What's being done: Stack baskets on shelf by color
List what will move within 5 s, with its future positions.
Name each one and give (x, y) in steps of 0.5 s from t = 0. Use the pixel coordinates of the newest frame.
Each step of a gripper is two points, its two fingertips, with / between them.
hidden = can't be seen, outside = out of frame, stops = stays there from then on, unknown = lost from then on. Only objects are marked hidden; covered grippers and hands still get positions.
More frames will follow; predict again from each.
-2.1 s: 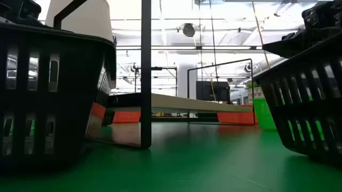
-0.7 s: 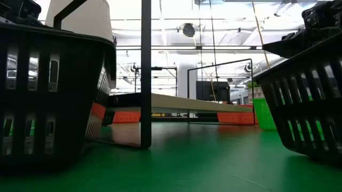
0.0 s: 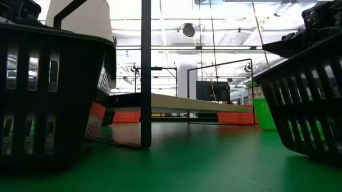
robot's left gripper: (76, 36)/(74, 35) (76, 36)/(74, 35) (76, 36)/(74, 35) (76, 36)/(74, 35) (76, 36)/(74, 35) outside outside outside outside outside (82, 47)/(76, 44)
robot's right gripper: (265, 52)/(265, 52) (265, 52)/(265, 52) (265, 52)/(265, 52) (265, 52)/(265, 52) (265, 50)/(265, 50) (265, 46)/(265, 46) (265, 45)/(265, 45) (266, 15)/(266, 15) outside outside outside

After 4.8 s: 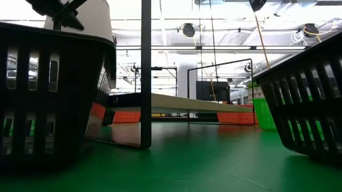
black plastic basket: (92, 113) (92, 113) (92, 113) (92, 113) (97, 107) (112, 82) (133, 61) (146, 52) (148, 60) (149, 68) (148, 71)
robot's left gripper: (84, 32)/(79, 28) (79, 71)/(73, 72) (77, 95)/(72, 96) (78, 105)/(74, 108) (78, 106)/(78, 107) (104, 72)/(103, 72) (127, 42)/(126, 43) (132, 56)/(131, 57) (135, 63)/(134, 64) (136, 62)/(136, 62) (137, 61)/(136, 62)
robot's right gripper: outside outside outside outside outside outside outside (181, 20)/(183, 22) (159, 48)/(163, 49) (158, 58)/(161, 59) (162, 64)/(163, 64)

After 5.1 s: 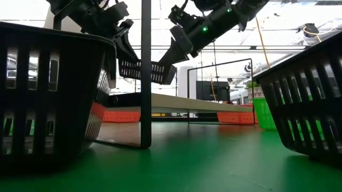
black plastic basket: (148, 71) (154, 68) (161, 64) (170, 63) (183, 67) (195, 76) (201, 87) (203, 90) (203, 92) stops
robot's left gripper: (137, 60)/(136, 61) (142, 55)/(140, 57) (139, 39)/(138, 44) (130, 36)/(129, 39) (128, 40)/(127, 43) stops
robot's right gripper: (163, 65)/(163, 65) (164, 65)/(164, 65) (170, 59)/(170, 59) (189, 39)/(189, 39) (201, 52)/(201, 52) (209, 60)/(209, 60) (216, 73)/(216, 73) (217, 81)/(217, 81) stops

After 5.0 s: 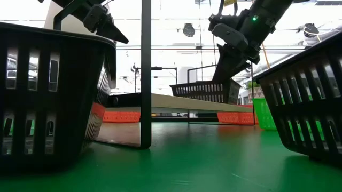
green plastic basket: (290, 114) (290, 114) (290, 114) (290, 114) (290, 114) (290, 114) (302, 101) (303, 66) (270, 26) (230, 6) (191, 5)
robot's right gripper: (216, 81)/(219, 82) (222, 48)/(226, 55) (266, 23)/(264, 36) (287, 79)/(285, 79) (277, 93)/(276, 92) (279, 104)/(279, 103) (297, 95)/(297, 96) (317, 43)/(317, 43) outside outside outside

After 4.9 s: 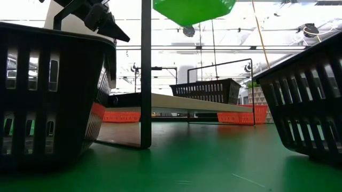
green plastic basket: (194, 2) (175, 18) (177, 51) (179, 78) (180, 81) (181, 83) (179, 78) (179, 78) (180, 82) (178, 84) (176, 84)
robot's right gripper: outside (204, 9)/(203, 9) (206, 58)/(205, 58) (213, 74)/(212, 74) (210, 76)/(210, 76) (212, 79)/(212, 79) (209, 71)/(209, 71) (210, 72)/(209, 71) (213, 81)/(212, 81) (210, 79)/(207, 78) (208, 71)/(200, 67)

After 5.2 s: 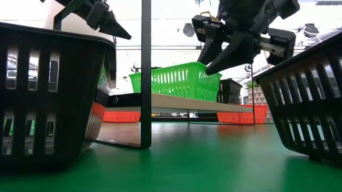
red plastic basket: hidden hidden hidden hidden hidden hidden hidden hidden (123, 0) (131, 13) (131, 18)
robot's left gripper: (130, 37)/(130, 38) (128, 37)/(128, 38) (81, 29)/(71, 23) outside outside outside outside outside outside outside outside
robot's right gripper: (209, 70)/(201, 66) (207, 19)/(204, 20) outside outside outside outside outside outside outside outside outside

